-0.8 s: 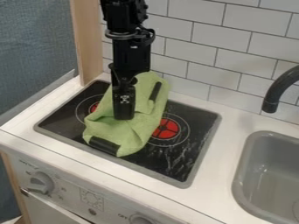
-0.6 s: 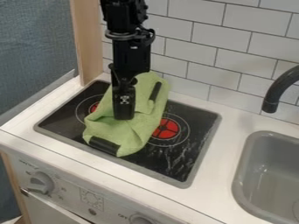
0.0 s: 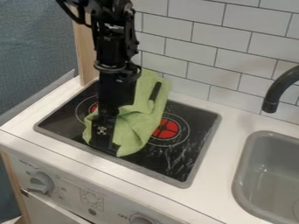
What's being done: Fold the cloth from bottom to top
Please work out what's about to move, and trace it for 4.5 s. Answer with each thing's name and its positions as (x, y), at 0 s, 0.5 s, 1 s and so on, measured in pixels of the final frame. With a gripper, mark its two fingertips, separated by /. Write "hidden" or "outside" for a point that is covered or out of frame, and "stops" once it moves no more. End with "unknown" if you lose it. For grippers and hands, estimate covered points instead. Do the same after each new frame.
green cloth with black tabs: (128, 115) (128, 114) (128, 111) (128, 111) (122, 117) (131, 105) (136, 98) stops
black robot gripper: (100, 149)/(113, 124) (105, 158)/(116, 135) (108, 151)/(113, 140) (108, 150)/(111, 142) (103, 154)/(106, 147) (121, 121)/(123, 115) (134, 96)/(136, 91) (138, 90)/(139, 85) (137, 97)/(139, 92) (137, 102)/(140, 92)

